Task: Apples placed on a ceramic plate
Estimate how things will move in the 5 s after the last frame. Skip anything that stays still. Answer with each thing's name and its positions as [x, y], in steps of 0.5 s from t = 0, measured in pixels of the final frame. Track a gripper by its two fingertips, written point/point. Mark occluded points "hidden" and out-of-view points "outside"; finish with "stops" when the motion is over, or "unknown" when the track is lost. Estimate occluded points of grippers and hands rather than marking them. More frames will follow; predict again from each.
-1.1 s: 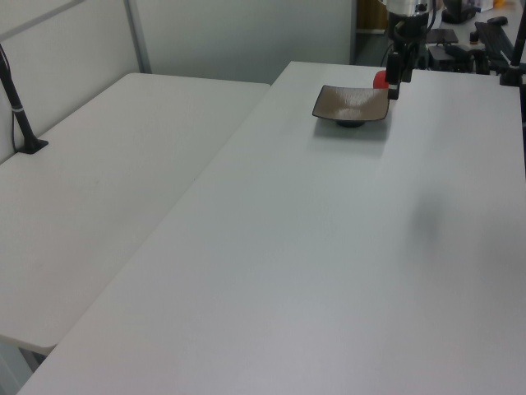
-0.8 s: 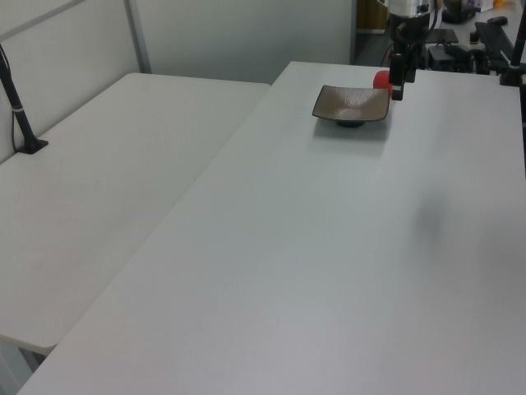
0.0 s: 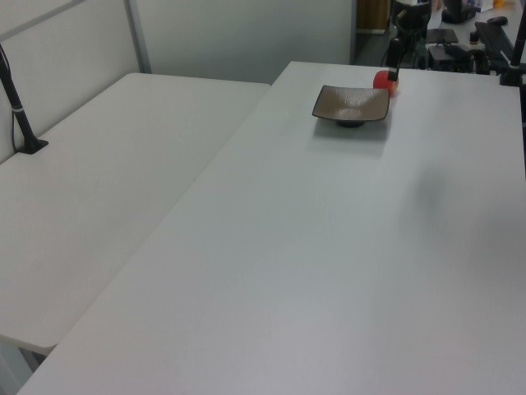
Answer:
red apple: [385, 83] [385, 83] [385, 83] [385, 83] [385, 83] [385, 83] [383, 72] [379, 57] [359, 52] [346, 93] [352, 103]
gripper: [406, 63]/[393, 79] [401, 50]/[384, 66] [402, 46]/[383, 60] [405, 56]/[386, 69] [401, 66]/[382, 79] [400, 70]/[380, 83] [395, 76]/[381, 86] [391, 60]/[377, 69] [369, 48]/[354, 56] [359, 66]/[340, 77] [362, 66]/[342, 78]

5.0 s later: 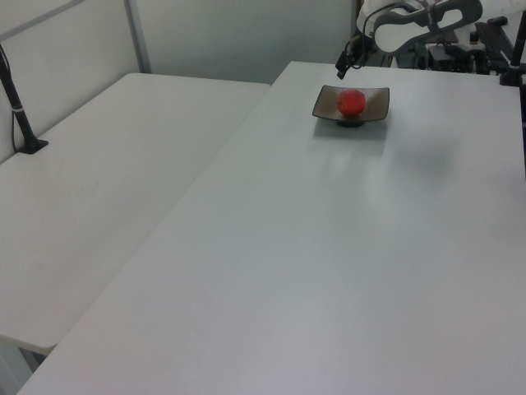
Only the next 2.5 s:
gripper: [361, 66]/[341, 78] [382, 51]/[361, 63] [411, 39]/[394, 55] [413, 56]/[399, 68] [404, 76]/[395, 90] [404, 75]/[395, 90]

